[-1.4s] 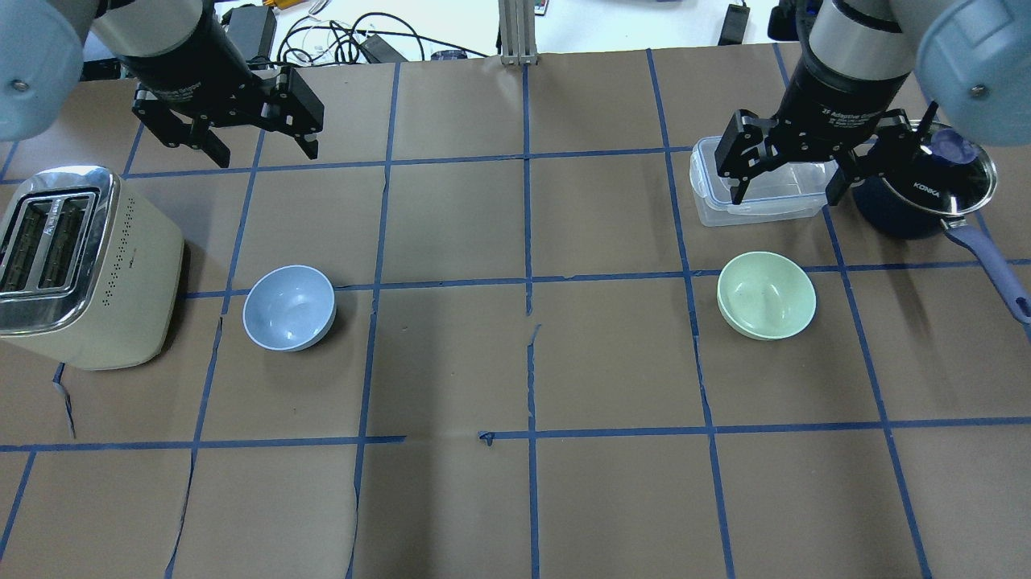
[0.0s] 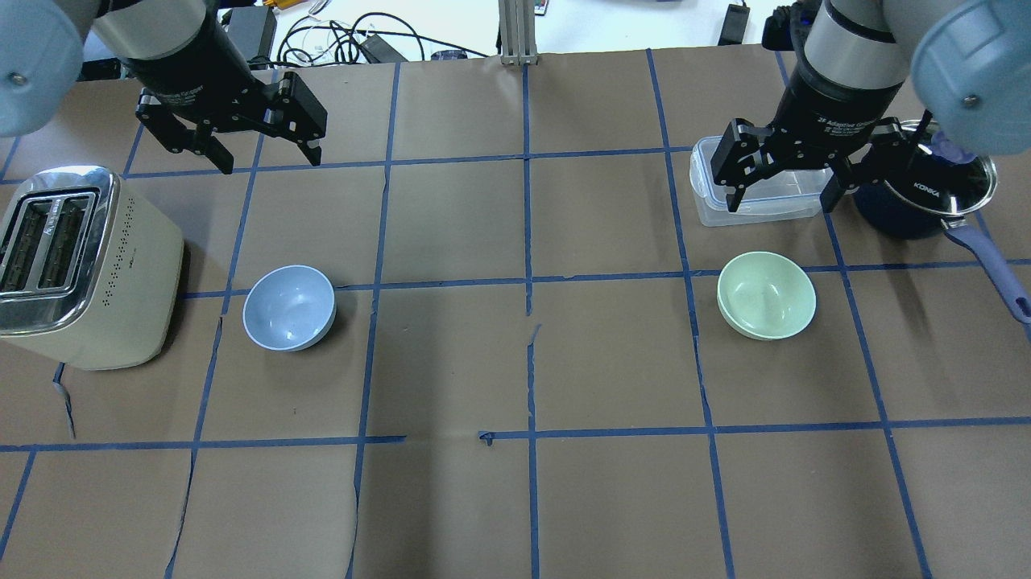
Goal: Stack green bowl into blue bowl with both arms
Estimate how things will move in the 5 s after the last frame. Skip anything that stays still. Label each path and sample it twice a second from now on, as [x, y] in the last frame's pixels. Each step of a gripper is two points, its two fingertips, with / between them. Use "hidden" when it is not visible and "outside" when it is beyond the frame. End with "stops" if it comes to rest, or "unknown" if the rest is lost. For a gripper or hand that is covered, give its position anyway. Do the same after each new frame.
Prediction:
blue bowl: [290, 309] [290, 309] [290, 309] [290, 309] [290, 309] [290, 309] [290, 309] [297, 304] [330, 285] [416, 247] [490, 233]
robot's left gripper: [230, 169]/[312, 162] [232, 173]/[313, 166] [230, 174]/[312, 168] [225, 183]/[305, 176] [215, 242]/[281, 237] [208, 286]/[267, 283] [224, 307]/[272, 305] [252, 318]/[265, 318] [299, 293]/[302, 292] [382, 244]/[385, 244] [458, 244]/[461, 243]
robot's right gripper: [734, 205]/[820, 206] [732, 202]/[818, 203] [723, 199]/[808, 204] [725, 201]/[810, 205] [725, 205]/[810, 209] [707, 239]/[782, 242] [690, 276]/[754, 270] [696, 310]/[756, 296] [694, 329]/[753, 316] stops

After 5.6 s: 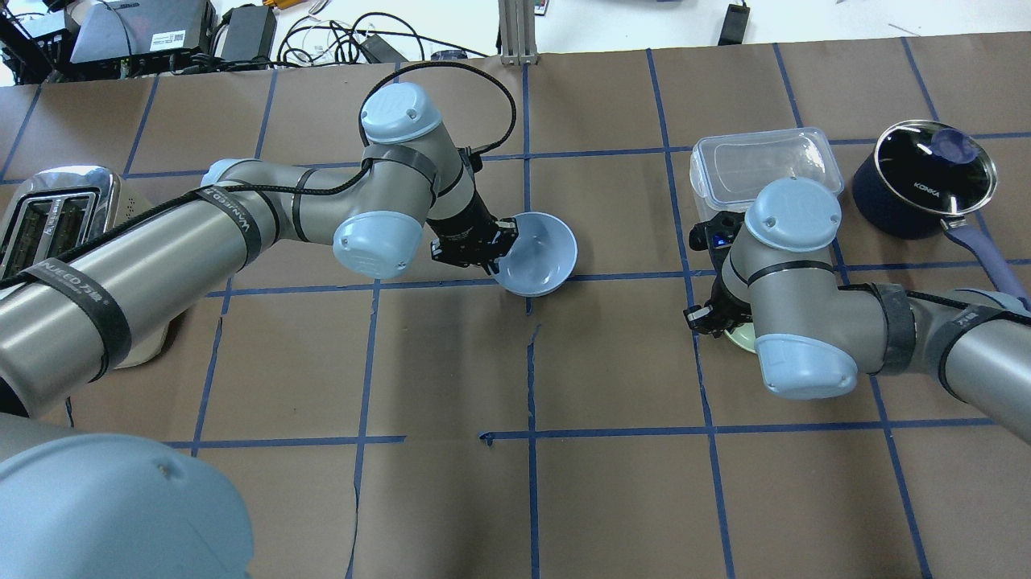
green bowl: [765, 310] [768, 289] [771, 254] [745, 226] [677, 210] [602, 212] [566, 224] [541, 228] [534, 234] [531, 244] [528, 253]
robot's left gripper: [496, 266]/[499, 265] [463, 247]/[490, 239] [356, 207]/[404, 201] [246, 189]/[309, 188] [239, 188]/[314, 181] [236, 178]/[316, 171] [238, 163]/[317, 154] stops
robot's right gripper: [713, 330]/[729, 326] [720, 317]/[724, 316] [731, 275]/[734, 274] [695, 222]/[698, 221] [626, 205]/[630, 205] [555, 211]/[558, 212] [520, 220]/[523, 221] [501, 220]/[503, 221] [495, 227]/[498, 228] [490, 228]/[504, 231] [484, 179]/[543, 190]

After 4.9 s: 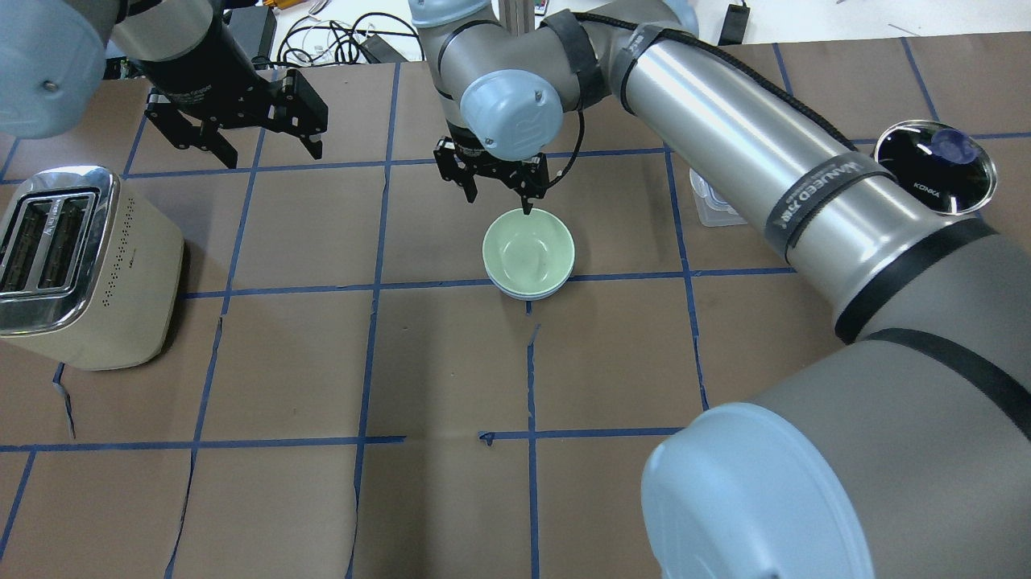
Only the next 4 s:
robot's right gripper: [482, 193]/[532, 203] [529, 144]/[596, 149] [631, 99]/[706, 97] [703, 164]/[784, 161] [702, 159]/[785, 160] [699, 160]/[783, 165] [713, 195]/[801, 198] [733, 208]/[824, 208] [731, 208]/[822, 209]

